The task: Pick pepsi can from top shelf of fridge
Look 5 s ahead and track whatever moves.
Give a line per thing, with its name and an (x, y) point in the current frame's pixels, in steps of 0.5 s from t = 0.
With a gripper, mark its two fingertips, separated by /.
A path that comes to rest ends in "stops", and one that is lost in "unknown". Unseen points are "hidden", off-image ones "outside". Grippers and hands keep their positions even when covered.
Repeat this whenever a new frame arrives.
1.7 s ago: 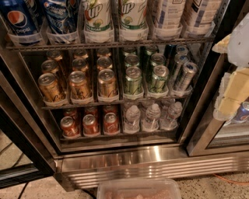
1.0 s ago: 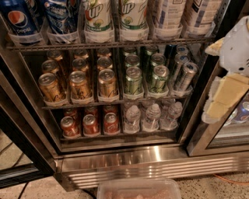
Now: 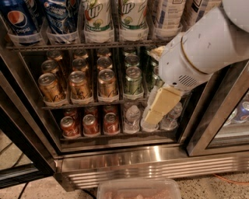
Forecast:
robot gripper: (145, 127)/(150, 53) (139, 126)/(148, 53) (123, 125)/(143, 55) (103, 121)/(134, 57) (84, 115)/(121, 53) (84, 114)/(122, 52) (58, 107)/(108, 49) (21, 93)/(89, 42) (10, 80)/(90, 37) (10, 73)/(97, 35) (10, 66)/(103, 33)

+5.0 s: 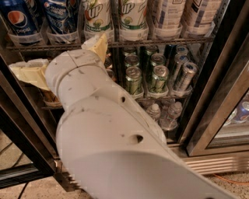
robot gripper: (10, 66)/(103, 33) (17, 59)/(96, 29) (23, 51)/(89, 25) (27, 45)/(83, 22) (25, 42)/(79, 19) (23, 40)/(78, 18) (19, 40)/(81, 17) (17, 38)/(79, 15) (15, 35)/(76, 15) (16, 30)/(75, 12) (21, 26)/(74, 9)

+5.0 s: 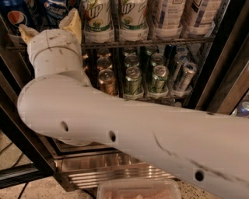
blue pepsi can: (59, 17) (59, 17) (59, 17) (59, 17) (59, 17) (59, 17) (58, 16) (56, 12) (58, 7) (61, 5) (60, 3)
robot gripper: (21, 26)/(74, 9) (27, 21)/(75, 6) (32, 16)/(76, 4) (35, 13)/(77, 2) (39, 11)/(74, 2) (40, 11)/(74, 2) (39, 11)/(73, 2) (37, 8)/(73, 1) (37, 4)/(74, 0) (38, 3)/(76, 0) (36, 1)/(75, 0)

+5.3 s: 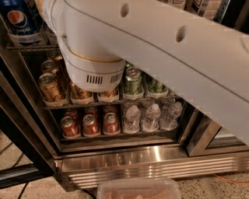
blue pepsi can: (58, 1) (51, 0) (53, 3) (59, 7) (65, 11) (82, 26) (96, 40) (92, 45) (96, 58) (101, 55) (93, 50)
robot gripper: (34, 0)/(74, 0) (27, 0)/(67, 0) (28, 1)/(68, 0) (33, 2)/(74, 0) (38, 4)/(79, 0) (55, 19)/(95, 8) (70, 36)/(109, 24) (67, 41)/(104, 29) (74, 57)/(103, 42) (81, 55)/(103, 40) (72, 53)/(93, 34)

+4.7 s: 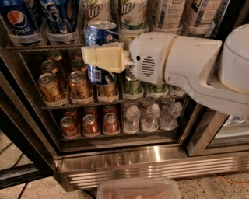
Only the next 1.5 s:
blue pepsi can: (102, 53) (89, 49) (84, 58) (83, 74)
robot gripper: (82, 54)/(103, 38) (67, 52)/(89, 32) (61, 63)/(83, 39) (59, 80)/(82, 53)

